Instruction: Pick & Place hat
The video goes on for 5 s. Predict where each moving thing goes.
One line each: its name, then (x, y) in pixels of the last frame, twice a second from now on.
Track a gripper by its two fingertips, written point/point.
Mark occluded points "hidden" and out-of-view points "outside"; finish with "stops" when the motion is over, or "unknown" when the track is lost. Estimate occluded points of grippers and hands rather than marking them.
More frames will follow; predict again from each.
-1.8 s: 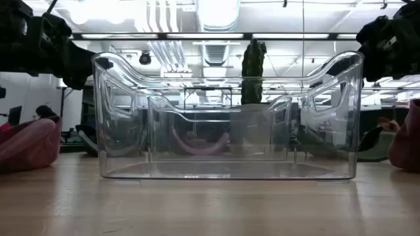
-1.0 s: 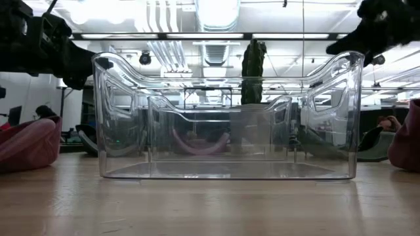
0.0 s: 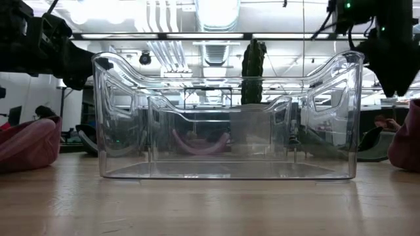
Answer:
olive green cap: (351, 144) (351, 144) (351, 144) (351, 144) (351, 144) (349, 142) (346, 140) (326, 86) (277, 28) (253, 0) hidden
robot's left gripper: (109, 69)/(107, 66) (109, 69)/(107, 67) (109, 69)/(107, 67) (108, 70)/(106, 66) (108, 70)/(106, 67) (108, 70)/(106, 67) (109, 68)/(107, 65) (109, 60)/(108, 54) (109, 44)/(107, 37) (108, 35)/(105, 29) (107, 28)/(105, 22)
robot's right gripper: (391, 99)/(402, 98) (395, 106)/outside (372, 125)/(398, 123) (372, 140)/(399, 137) (370, 158)/(400, 160) (363, 147)/(382, 151) (369, 145)/(370, 145) (333, 88)/(333, 88) (300, 13)/(300, 13) outside outside

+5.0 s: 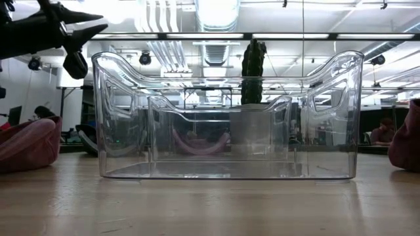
olive green cap: hidden hidden (223, 16) (224, 59) (224, 64) (222, 65) (222, 82) (223, 99) (224, 110) (228, 124) (230, 130)
clear plastic bin: (228, 122) (228, 122) (228, 122) (233, 120) (236, 119) stops
robot's right gripper: outside outside (241, 5)/(241, 6) (236, 52)/(236, 52) (232, 52)/(232, 53) (229, 57)/(229, 58) (225, 76)/(225, 76) (236, 76)/(233, 87) (236, 72)/(232, 89) (251, 53)/(246, 71) (349, 49)/(339, 67)

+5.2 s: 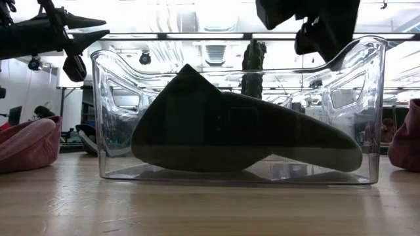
olive green cap: (230, 130) (228, 130) (249, 125) (251, 126) (251, 126) (251, 126) (251, 126) (251, 126) (249, 126) (242, 128) (235, 129)
clear plastic bin: (236, 119) (234, 120) (245, 115) (245, 116) (245, 116) (245, 116) (245, 116) (245, 116) (243, 116) (238, 117) (235, 119)
robot's left gripper: (108, 33)/(107, 27) (108, 33)/(107, 27) (108, 33)/(106, 26) (108, 32)/(106, 25) outside outside (136, 19)/(138, 10) (135, 53)/(141, 46) (131, 75)/(137, 70) (135, 84)/(141, 80) (145, 87)/(151, 84)
robot's right gripper: (347, 53)/(338, 69) (332, 73)/(330, 86) (315, 85)/(314, 95) (312, 56)/(314, 69) (287, 36)/(291, 47) (298, 13)/(299, 24) outside/(307, 0) outside stops

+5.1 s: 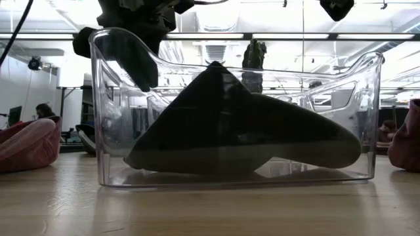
olive green cap: (234, 130) (228, 130) (225, 132) stops
robot's left gripper: (147, 88)/(153, 85) (155, 91)/(160, 89) (158, 92)/(163, 90) (151, 27)/(155, 25) (105, 54)/(110, 53) (83, 97)/(88, 96) (85, 110)/(91, 108) (83, 111)/(92, 109) (77, 122)/(97, 119) (80, 133)/(99, 131) (86, 144)/(101, 143)

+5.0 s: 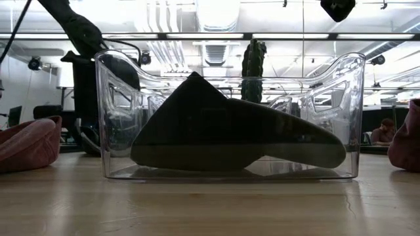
dark gray cap: (110, 140) (114, 138) (128, 92) (165, 22) (195, 13) (209, 5) (211, 7) (208, 9) (205, 10) (206, 13) (209, 16)
robot's left gripper: (86, 144)/(101, 143) (95, 141)/(95, 141) (111, 72)/(111, 72) (146, 3)/(146, 3) (181, 3)/(181, 3) outside outside outside stops
robot's right gripper: outside outside outside outside outside outside outside outside outside outside/(242, 7) (231, 4)/(238, 17)

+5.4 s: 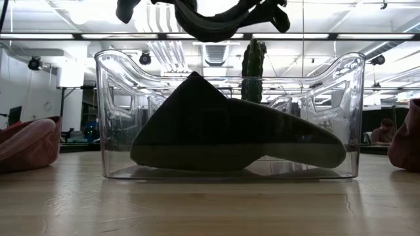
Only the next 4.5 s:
dark gray cap: (211, 19) (220, 22) (229, 19) (235, 16) (238, 15) (241, 15) (230, 31) (218, 55) (221, 79) (213, 92)
robot's left gripper: (180, 1)/(180, 1) (181, 2)/outside outside outside (123, 26)/(123, 24) (114, 7)/(115, 4) (111, 35)/(112, 32) (119, 6)/(119, 3) stops
robot's right gripper: (231, 19)/(236, 26) (238, 22)/(238, 22) (254, 14)/(254, 14) (251, 5)/(251, 5) outside (253, 15)/(253, 16) (235, 36)/(235, 37) (229, 62)/(229, 62) (235, 78)/(235, 78) (236, 68)/(232, 78)

